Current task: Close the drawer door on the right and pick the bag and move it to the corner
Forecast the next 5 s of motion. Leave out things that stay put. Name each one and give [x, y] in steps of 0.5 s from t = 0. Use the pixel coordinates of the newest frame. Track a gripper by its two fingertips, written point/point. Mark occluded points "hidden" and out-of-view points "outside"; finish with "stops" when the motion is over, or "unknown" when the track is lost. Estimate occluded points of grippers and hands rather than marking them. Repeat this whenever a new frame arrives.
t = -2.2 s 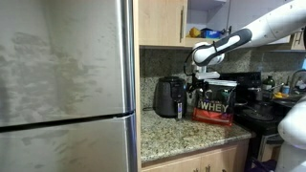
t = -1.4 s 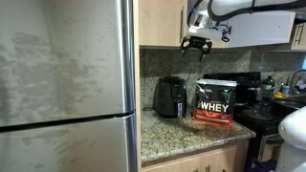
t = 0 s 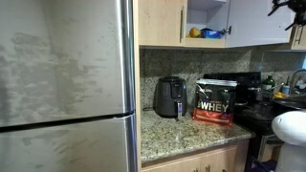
wooden cabinet door: [260, 21] [260, 21] [260, 21] [260, 21] [260, 21] [260, 21] [258, 21] [244, 22] [223, 22] [215, 23] [213, 23]
gripper: [286, 28]/[271, 15] outside outside/[304, 8] [287, 28]/[284, 13] outside outside [284, 19]/[290, 12] [262, 14]/[264, 11] [232, 22]/[228, 21] [249, 55]/[242, 52] [240, 59]/[237, 54]

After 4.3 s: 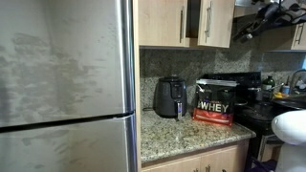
wooden cabinet door: [216, 23] [214, 23] [212, 23] [210, 23] stops
gripper: [241, 42]/[234, 40] [248, 54]/[241, 51] [229, 61]/[230, 56] [226, 62]/[228, 55] [223, 65]/[225, 56] [229, 76]/[229, 67] [229, 76]/[228, 68] [226, 76]/[226, 68] [228, 80]/[227, 74] [226, 83]/[225, 76] [224, 84]/[224, 77]

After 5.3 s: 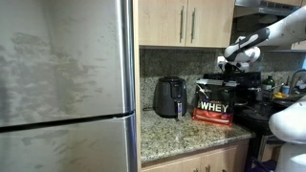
black and red whey bag: [215, 102] [215, 102] [215, 102] [215, 102] [215, 103] [218, 102] [224, 97] [230, 96] [217, 103] [198, 105] [189, 106]
gripper: [224, 85]/[223, 79] [222, 86]/[223, 80] [217, 90]/[218, 85] [214, 91]/[215, 88] [218, 93]/[218, 93] [219, 92]/[218, 92] [227, 83]/[227, 83] [232, 82]/[231, 82] [220, 88]/[220, 88] [198, 86]/[198, 86] [187, 91]/[187, 91]

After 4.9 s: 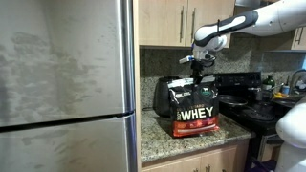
black and red whey bag: [195, 107] [174, 103] [167, 107] [162, 105] [159, 106] [153, 105] [146, 103] [140, 102] stops
gripper: [194, 90]/[194, 90] [171, 87]/[171, 87] [168, 90]/[168, 90] [165, 91]/[165, 91] [162, 91]/[162, 91] [149, 91]/[150, 91] [146, 91]/[146, 91] [140, 88]/[140, 88] [147, 76]/[152, 75] [170, 77]/[177, 75] [176, 75]/[181, 75]

